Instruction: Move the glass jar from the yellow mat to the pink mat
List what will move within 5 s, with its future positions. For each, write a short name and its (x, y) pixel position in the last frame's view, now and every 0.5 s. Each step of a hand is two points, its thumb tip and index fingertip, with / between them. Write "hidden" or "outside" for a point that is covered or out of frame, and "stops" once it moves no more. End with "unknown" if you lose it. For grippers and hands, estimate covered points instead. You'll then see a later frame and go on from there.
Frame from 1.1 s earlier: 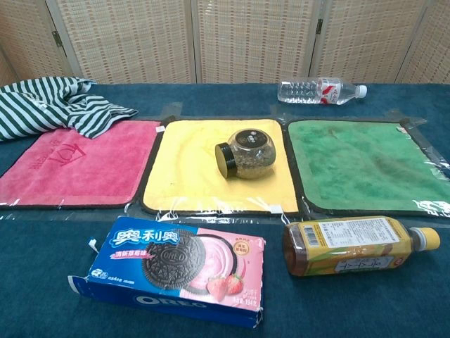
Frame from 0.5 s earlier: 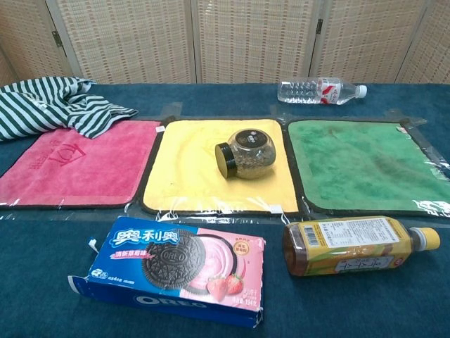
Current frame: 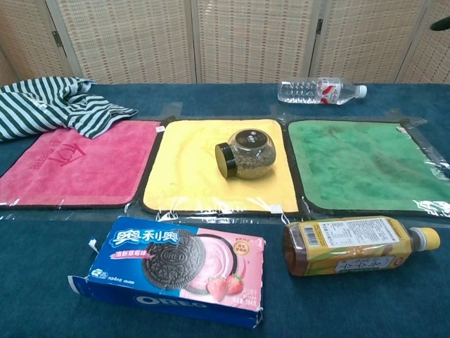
glass jar with black lid: (247, 154) (247, 154) (247, 154) (245, 156) (212, 158) (188, 159) stops
left robot hand: outside outside outside outside outside outside outside outside (112, 120)/(149, 87) (183, 137)/(204, 116) (221, 154)/(233, 135)
right robot hand: (449, 102)/(432, 28) (349, 137)/(319, 66) (300, 146)/(274, 83) (272, 150)/(243, 92) (239, 152)/(207, 95) (222, 146)/(191, 87) (263, 118)/(230, 51) (342, 91)/(304, 13) outside outside outside

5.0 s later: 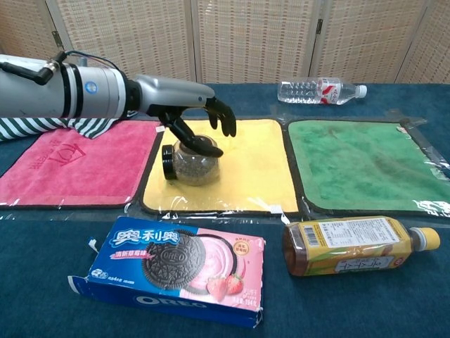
glass jar with black lid: (192, 160) (192, 160) (185, 161) (154, 161) (124, 158) (108, 159) (105, 159) (105, 159) (105, 151) (105, 144) (105, 142)
left robot hand: (221, 154)/(233, 135) (229, 170)/(237, 151) (218, 180)/(221, 164) (184, 173)/(183, 160) (151, 157)/(149, 145) (130, 148)/(127, 136) (133, 152)/(163, 112) (118, 171)/(158, 125) (102, 172)/(143, 124) (82, 152)/(121, 104) (40, 116)/(69, 70)

